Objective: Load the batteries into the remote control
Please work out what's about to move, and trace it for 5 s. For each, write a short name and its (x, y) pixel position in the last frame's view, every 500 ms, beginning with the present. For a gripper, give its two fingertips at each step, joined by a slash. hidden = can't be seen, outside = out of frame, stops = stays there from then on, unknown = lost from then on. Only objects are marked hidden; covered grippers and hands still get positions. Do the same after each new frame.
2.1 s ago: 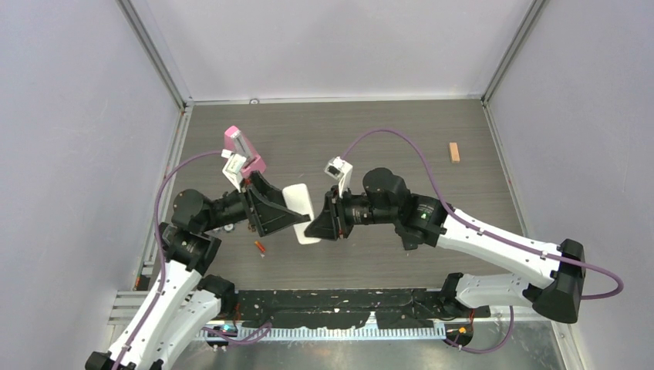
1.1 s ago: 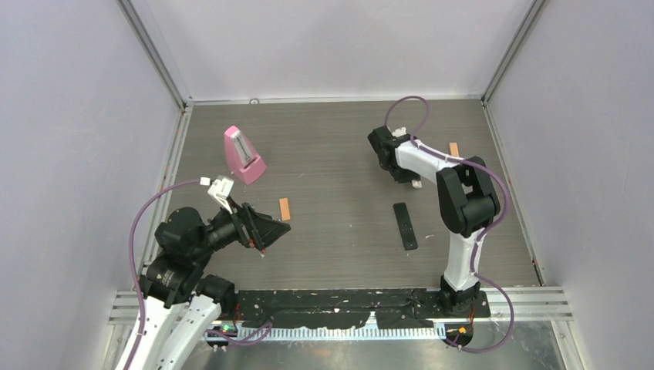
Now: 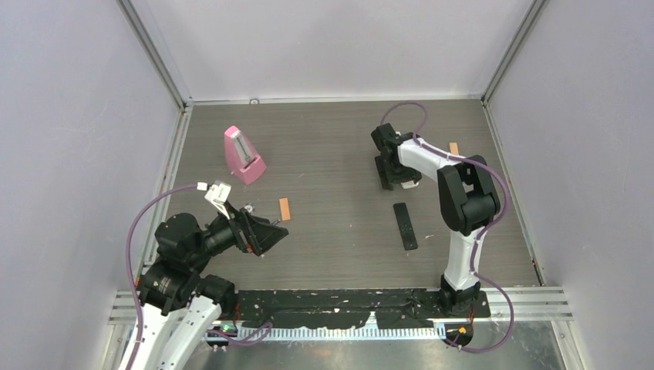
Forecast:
black remote control: (406, 226) (406, 226) (400, 230) (359, 211) (349, 232) (342, 224) (335, 214) (336, 209) (338, 212) (335, 214) (332, 217)
black battery cover: (402, 212) hidden hidden (355, 189) (345, 206) (339, 197) (336, 187) (345, 179) (347, 183) (346, 189) (344, 195)
robot's left gripper: (270, 221)/(287, 228) (268, 226)/(286, 232) (271, 231)/(288, 236) (288, 224)/(297, 231) (301, 219)/(298, 241) (326, 222)/(319, 238) (348, 221)/(332, 224) (332, 221)/(326, 222) (340, 228)/(326, 233) (338, 236)/(334, 238) (332, 233)/(331, 235)
robot's right gripper: (394, 188)/(414, 182) (393, 220)/(416, 217) (393, 222)/(403, 221) (353, 200)/(356, 199) (350, 221)/(340, 216) (341, 214)/(334, 207) (334, 204)/(329, 196) (343, 198)/(333, 187) (345, 203)/(334, 190) (346, 210)/(332, 193) (360, 213)/(354, 190)

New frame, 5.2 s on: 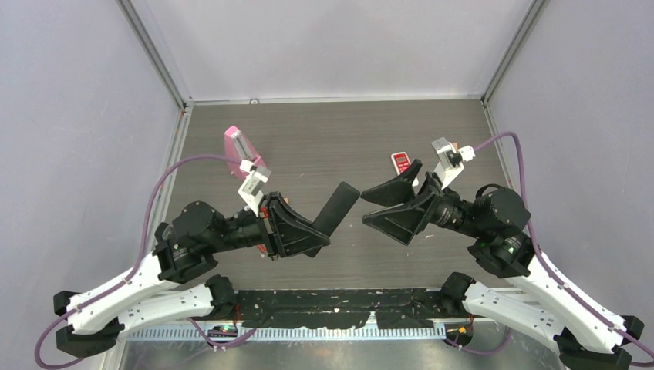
black remote control: (331, 218) (336, 235) (333, 246) (329, 228) (325, 207) (328, 198) (324, 200) (322, 200) (318, 204) (317, 206) (311, 214)
black battery cover: (343, 197) (356, 219) (357, 235) (354, 221) (352, 205) (355, 200) (351, 202) (349, 202) (343, 206) (341, 210) (336, 218)
robot's left gripper: (331, 235)/(331, 238) (330, 254)/(330, 258) (323, 261)/(324, 265) (319, 243)/(319, 268) (323, 212)/(323, 226) (323, 198)/(323, 209) (321, 192)/(322, 195) (325, 194)/(325, 196) (321, 200)/(322, 201) (319, 202)/(319, 203) (313, 210)/(314, 211)
robot's right gripper: (361, 214)/(359, 192) (346, 227)/(349, 210) (350, 241)/(350, 237) (348, 232)/(348, 229) (348, 206)/(348, 204) (352, 200)/(351, 199) (347, 204)/(347, 202) (346, 203)/(345, 202) (335, 208)/(338, 200) (324, 212)/(325, 209) (323, 220)/(323, 218)

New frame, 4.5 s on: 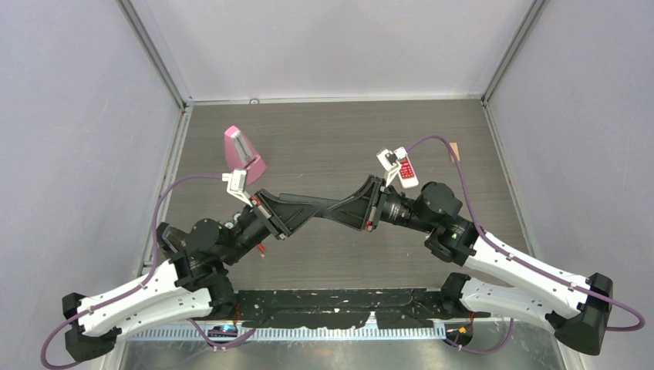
black remote control: (317, 205) (311, 214) (304, 209) (302, 205) (303, 206) (303, 206) (304, 206) (298, 210) (279, 210) (257, 208) (223, 205)
black battery cover: (341, 210) (336, 218) (329, 210) (327, 204) (327, 206) (325, 206) (329, 206) (338, 204) (345, 214) (351, 227) hidden
robot's left gripper: (319, 202)/(319, 203) (313, 210)/(314, 211) (308, 206)/(309, 207) (302, 197)/(303, 198) (306, 201)/(308, 201) (304, 202)/(307, 202) (305, 202)/(308, 202) (304, 205)/(308, 205) (284, 211)/(288, 211) (265, 205)/(269, 205) (231, 199)/(235, 199)
robot's right gripper: (324, 212)/(325, 209) (323, 220)/(323, 218) (327, 214)/(328, 212) (330, 210)/(337, 207) (328, 207)/(339, 205) (327, 210)/(332, 209) (333, 210)/(334, 210) (340, 208)/(341, 208) (349, 223)/(351, 223) (352, 227)/(370, 231) (303, 232)/(318, 227)

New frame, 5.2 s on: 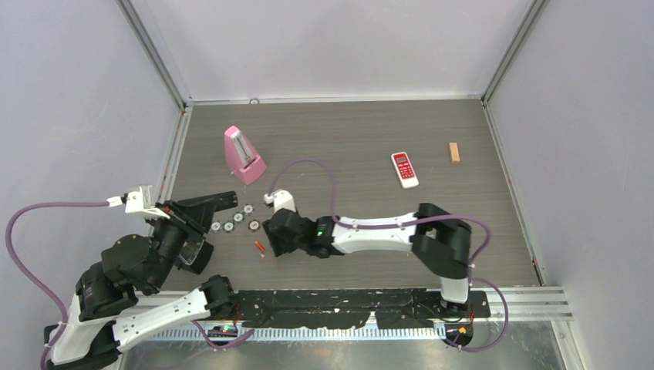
black remote control: (205, 204) (187, 206) (195, 208) (223, 210) (271, 213) (301, 221) (314, 229) (316, 232) stops
orange and red battery: (260, 246) hidden hidden hidden (325, 218) (330, 221) (331, 229) (330, 235) (331, 237) stops
robot's left gripper: (211, 199)/(215, 198) (194, 200)/(199, 199) (197, 201)/(202, 200) (225, 205)/(229, 204) (279, 210)/(283, 211) (306, 213)/(308, 213) (314, 225)/(316, 223) (315, 227)/(316, 225) stops
robot's right gripper: (273, 244)/(288, 235) (258, 250)/(265, 243) (263, 246)/(265, 245) (301, 239)/(303, 238) (326, 222)/(328, 220) (337, 222)/(339, 220) (334, 233)/(336, 230) (335, 238)/(337, 236) (336, 239)/(338, 237) (336, 242)/(338, 239) (339, 244)/(340, 241)

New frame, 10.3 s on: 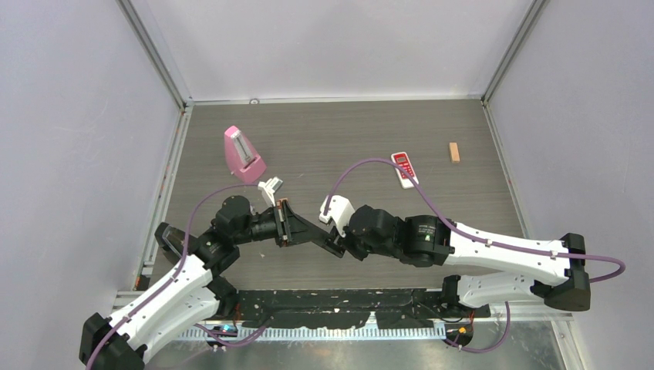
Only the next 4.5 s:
robot's right gripper: (339, 241)/(341, 238) (338, 245)/(340, 241) (338, 248)/(339, 245) (337, 249)/(339, 246) (336, 251)/(340, 244) (339, 243)/(341, 241) (381, 240)/(396, 236) (394, 272)/(406, 269) (400, 292)/(410, 289) (403, 300)/(407, 298)

